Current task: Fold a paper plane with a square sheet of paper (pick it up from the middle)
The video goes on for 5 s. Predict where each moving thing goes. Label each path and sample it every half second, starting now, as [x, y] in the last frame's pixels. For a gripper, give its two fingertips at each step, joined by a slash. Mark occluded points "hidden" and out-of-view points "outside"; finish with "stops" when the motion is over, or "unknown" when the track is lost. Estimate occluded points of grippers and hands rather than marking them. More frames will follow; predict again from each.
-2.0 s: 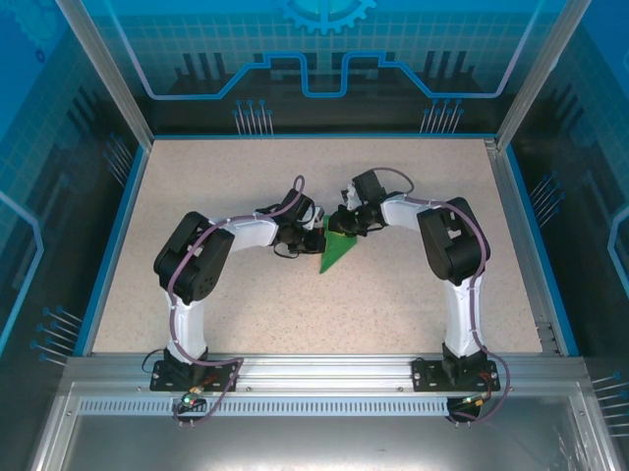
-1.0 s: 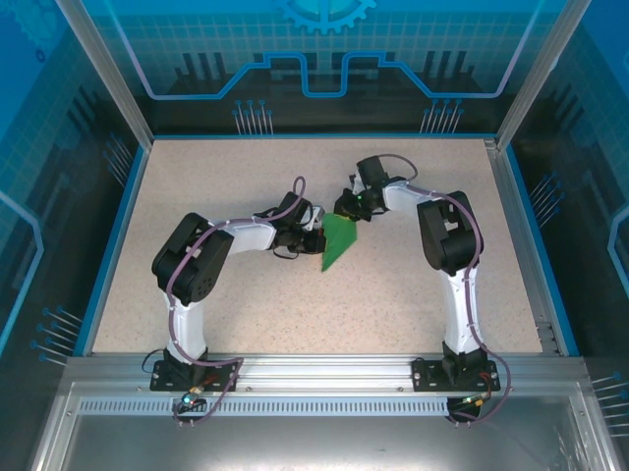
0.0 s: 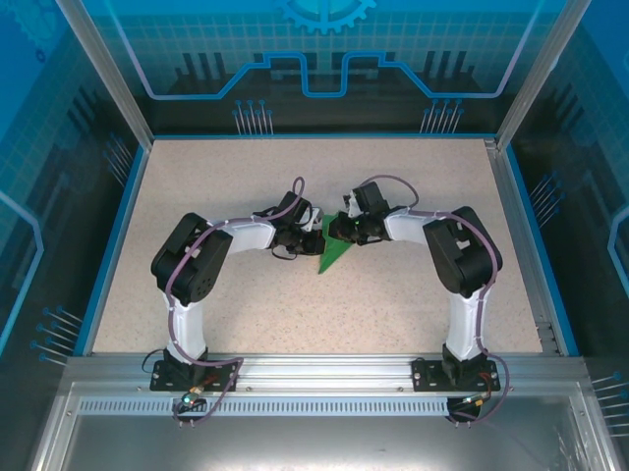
robot's left gripper: [320, 250]/[322, 250] [318, 252]/[324, 252] [312, 250]/[322, 250] [326, 259]/[332, 259] [326, 262]/[330, 263] [324, 265]/[326, 265] [323, 266]/[325, 267] [318, 271]/[320, 272] [313, 276]/[315, 277] [307, 278]/[314, 280] [314, 275]/[323, 277]

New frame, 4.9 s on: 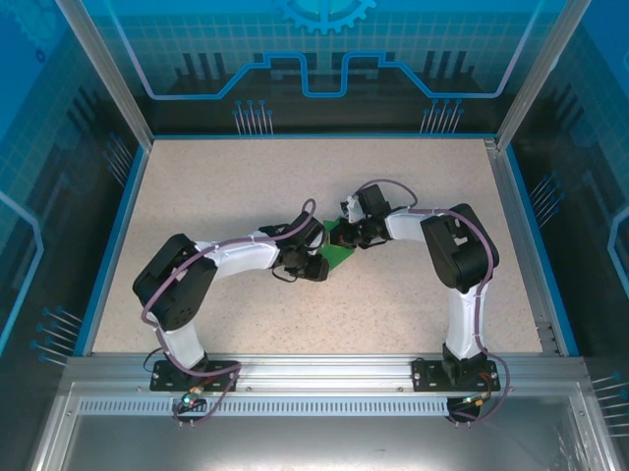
robot's left gripper: [314, 273]/[323, 275] [315, 275]/[321, 276] [314, 273]/[318, 274] [314, 273]/[316, 273] [314, 273]/[315, 273] [315, 274]/[315, 274] [314, 273]/[314, 273] [311, 272]/[315, 272] [299, 270]/[307, 270] stops
robot's right gripper: [330, 243]/[330, 243] [330, 243]/[330, 243] [330, 243]/[330, 243] [330, 243]/[330, 243] [330, 234]/[334, 235] [318, 258]/[318, 258] [315, 259]/[315, 259] [312, 257]/[312, 257] stops

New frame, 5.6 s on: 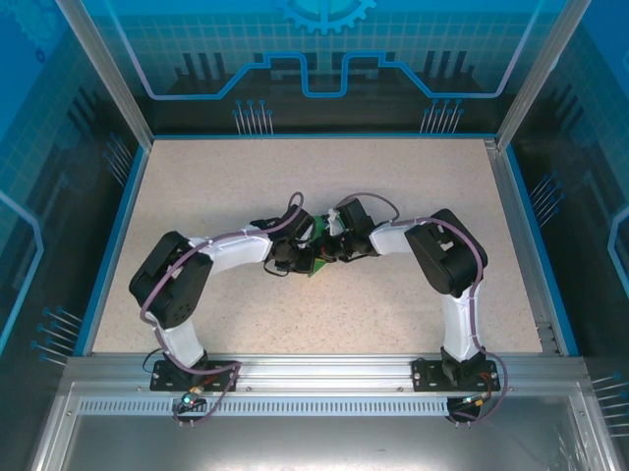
green folded paper: [325, 240] [327, 240] [329, 238] [329, 238] [330, 238] [331, 238] [332, 238] [332, 238] [335, 236] stops
robot's left gripper: [305, 268]/[309, 268] [317, 257]/[317, 257] [318, 260]/[318, 260] [319, 267]/[320, 267] [318, 271]/[318, 271] [314, 268]/[314, 268] [313, 268]/[314, 268] [313, 261]/[313, 261] [319, 255]/[320, 254] [316, 259]/[316, 259] [321, 263]/[321, 262]

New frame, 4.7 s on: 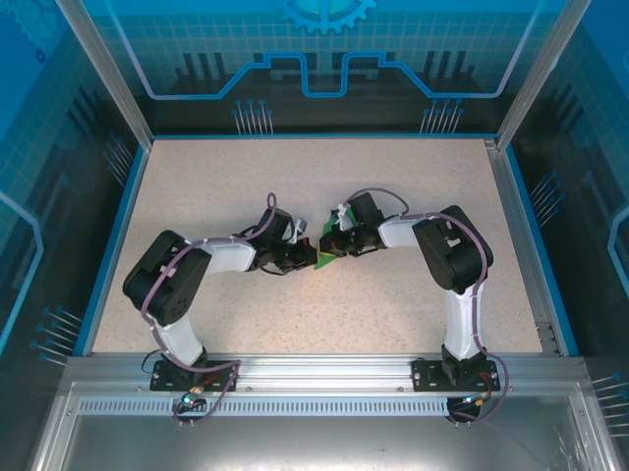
robot's left gripper: [318, 261]/[318, 261] [321, 261]/[321, 261] [321, 264]/[321, 264] [321, 264]/[321, 264] [320, 264]/[321, 264] [318, 266]/[318, 266] [318, 262]/[319, 262] [320, 243]/[324, 243] [315, 248]/[319, 248] stops
robot's right gripper: [318, 252]/[318, 252] [318, 252]/[318, 252] [321, 252]/[321, 252] [332, 237]/[332, 237] [342, 225]/[342, 225] [360, 208]/[360, 208] [355, 215]/[359, 217] [339, 233]/[346, 237] [335, 232]/[343, 237] [328, 226]/[335, 230] [327, 235]/[329, 236]

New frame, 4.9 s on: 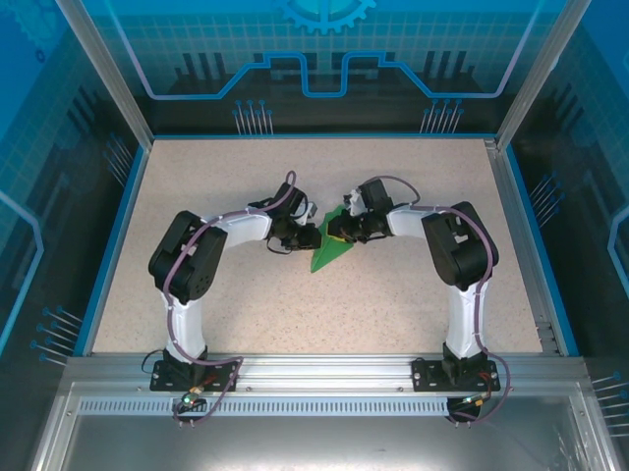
green folded paper: [333, 236] [331, 229] [324, 217] [318, 208] [316, 206] [316, 207] [315, 207] [306, 204] [305, 214] [328, 244] [329, 250]
robot's left gripper: [314, 246]/[318, 246] [297, 234]/[313, 232] [279, 246]/[297, 236] [291, 246]/[303, 232] [301, 245]/[310, 232] [305, 238]/[309, 233] [305, 235]/[306, 234] [287, 220]/[288, 220] [285, 224]/[285, 225] [317, 266]/[318, 270] [324, 274]/[335, 296]
robot's right gripper: [327, 234]/[330, 235] [326, 228]/[326, 228] [321, 211]/[321, 211] [316, 206]/[316, 206] [313, 202]/[313, 202] [314, 205]/[314, 205] [314, 205]/[315, 206] [338, 208]/[345, 213] [372, 202]/[381, 207] [377, 206]/[386, 212] [368, 222]/[376, 226]

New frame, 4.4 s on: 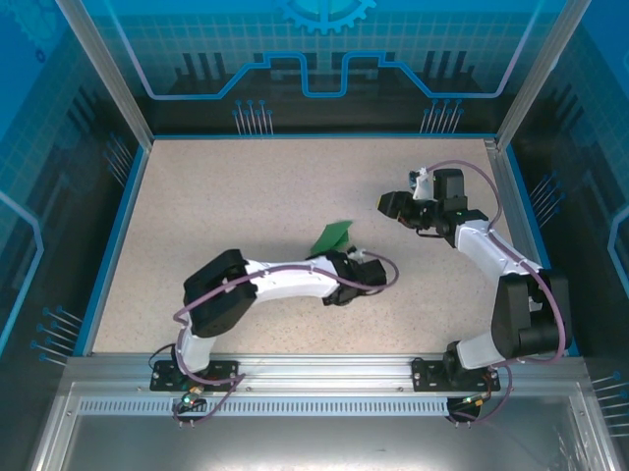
green folded paper: [328, 243] [329, 249] [330, 254] [330, 259] [333, 260] [334, 260] stops
robot's left gripper: [313, 259]/[314, 260] [322, 273]/[329, 293] [287, 265]/[309, 275] [254, 279]/[277, 274] [263, 281]/[285, 276] [275, 280]/[296, 274] [297, 266]/[316, 258] [313, 257]/[329, 250] [319, 257]/[332, 250] [322, 256]/[329, 254] [325, 257]/[327, 256]
robot's right gripper: [377, 205]/[387, 210] [372, 216]/[380, 221] [350, 250]/[356, 251] [318, 266]/[321, 266] [329, 273]/[330, 273] [335, 279]/[335, 279] stops

